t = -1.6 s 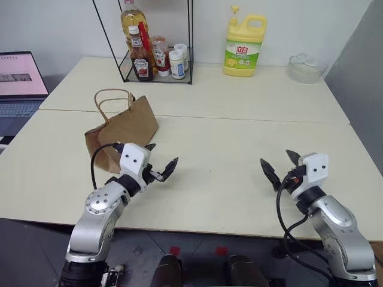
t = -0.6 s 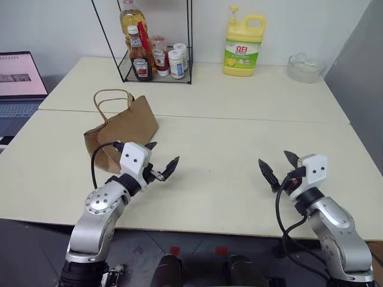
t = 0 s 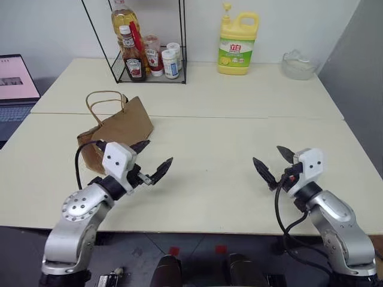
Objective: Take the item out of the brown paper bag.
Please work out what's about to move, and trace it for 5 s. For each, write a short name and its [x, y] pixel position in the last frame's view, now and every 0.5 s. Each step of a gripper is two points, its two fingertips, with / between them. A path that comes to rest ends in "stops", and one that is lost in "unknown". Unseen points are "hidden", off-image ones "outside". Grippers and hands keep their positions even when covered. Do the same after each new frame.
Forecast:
brown paper bag: [119, 134] [119, 134] [119, 134] [119, 134] [120, 133] [123, 133] [150, 124] [178, 120] [182, 122] [198, 115] [194, 112]
left gripper: [150, 141]/[173, 157] [113, 126]/[141, 139] [75, 112]/[109, 120] [85, 94]/[110, 102] [107, 89]/[118, 94] [124, 85]/[126, 88] [160, 77]/[161, 80] [184, 70]/[186, 72] [197, 76]/[199, 78] [203, 60]/[205, 62] [209, 60]/[210, 62]
right gripper: [276, 146]/[253, 157] [254, 135]/[237, 154] [232, 124]/[221, 151] [229, 119]/[218, 148] [232, 124]/[221, 154] [233, 132]/[223, 163] [236, 146]/[228, 179] [239, 146]/[230, 179] [241, 149]/[231, 182] [244, 147]/[234, 179] [245, 146]/[234, 178]

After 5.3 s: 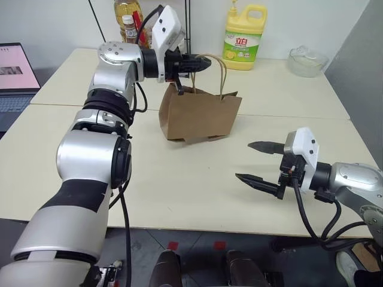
brown paper bag: [199, 112] [202, 114] [199, 118] [198, 119] [197, 120] [197, 120] [196, 123] [195, 130] [196, 149] [196, 153] [197, 152]
left gripper: [210, 61]/[211, 63] [214, 62]/[215, 64] [205, 74]/[206, 77] [199, 72]/[203, 85] [179, 74]/[184, 90] [166, 81]/[169, 88] [177, 98]/[178, 100] [186, 126]/[187, 129] [187, 143]/[187, 145] [194, 168]/[187, 179] [202, 185]/[191, 199]
right gripper: [248, 145]/[235, 174] [265, 138]/[249, 162] [273, 132]/[256, 156] [269, 134]/[253, 159] [260, 137]/[245, 163] [249, 135]/[234, 163] [247, 136]/[232, 165] [247, 142]/[233, 171] [247, 149]/[234, 179] [242, 166]/[233, 200] [240, 175]/[232, 210]

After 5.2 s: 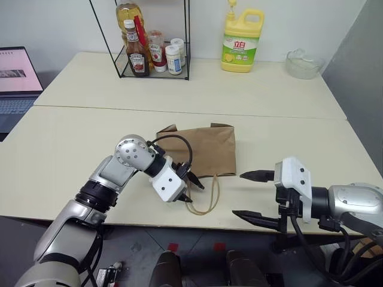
brown paper bag: [197, 152] [197, 152] [197, 152] [197, 150] [196, 148] [197, 147] [197, 147] [197, 147] [196, 146] [197, 144] [199, 142]
left gripper: [204, 189]/[193, 202] [202, 191]/[190, 204] [203, 195]/[191, 207] [209, 182]/[204, 187] [211, 172]/[210, 174] [212, 170]/[211, 172] [214, 169]/[213, 171] [213, 166]/[212, 169] [213, 163]/[211, 166] [208, 144]/[207, 146] [211, 103]/[211, 105]
right gripper: [239, 176]/[232, 211] [240, 178]/[232, 213] [239, 179]/[232, 215] [234, 191]/[234, 228] [226, 200]/[232, 236] [214, 198]/[221, 229] [202, 197]/[209, 222] [201, 200]/[206, 216] [198, 202]/[200, 207] stops

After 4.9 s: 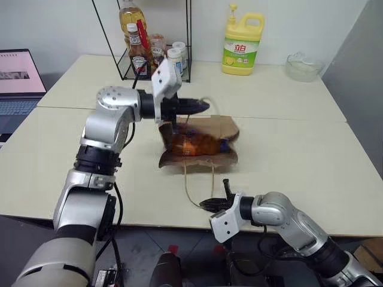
left gripper: [209, 105]/[209, 107] [217, 96]/[217, 98] stops
right gripper: [199, 203]/[200, 206] [200, 202]/[202, 207] [216, 190]/[217, 206] [226, 168]/[223, 186] [216, 146]/[212, 167] [202, 137]/[200, 159] [195, 136]/[195, 157] [195, 137]/[196, 158] [195, 138]/[198, 158] [197, 139]/[200, 158] [198, 139]/[202, 158]

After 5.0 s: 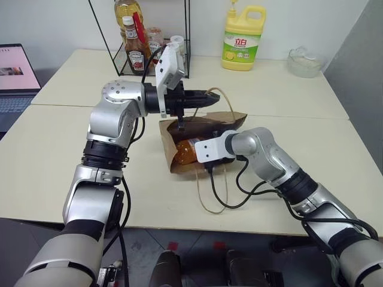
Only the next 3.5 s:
brown paper bag: [202, 142] [202, 139] [203, 136] [205, 132] [205, 133] [205, 133] [205, 133] [204, 125]
orange soda bottle: [202, 148] [199, 143] [205, 143] [217, 138] [280, 148] [294, 163] stops
left gripper: [220, 96]/[220, 98] [220, 96]/[220, 99] [220, 96]/[220, 99] [226, 100]/[226, 102] [230, 101]/[230, 104] [230, 102]/[230, 105] [226, 99]/[226, 101] [214, 78]/[217, 85]
right gripper: [198, 139]/[202, 158] [199, 133]/[202, 154] [208, 130]/[209, 154] [223, 121]/[220, 152] [286, 134]/[282, 157] [300, 151]/[299, 170] [306, 142]/[306, 172] [270, 117]/[262, 154]

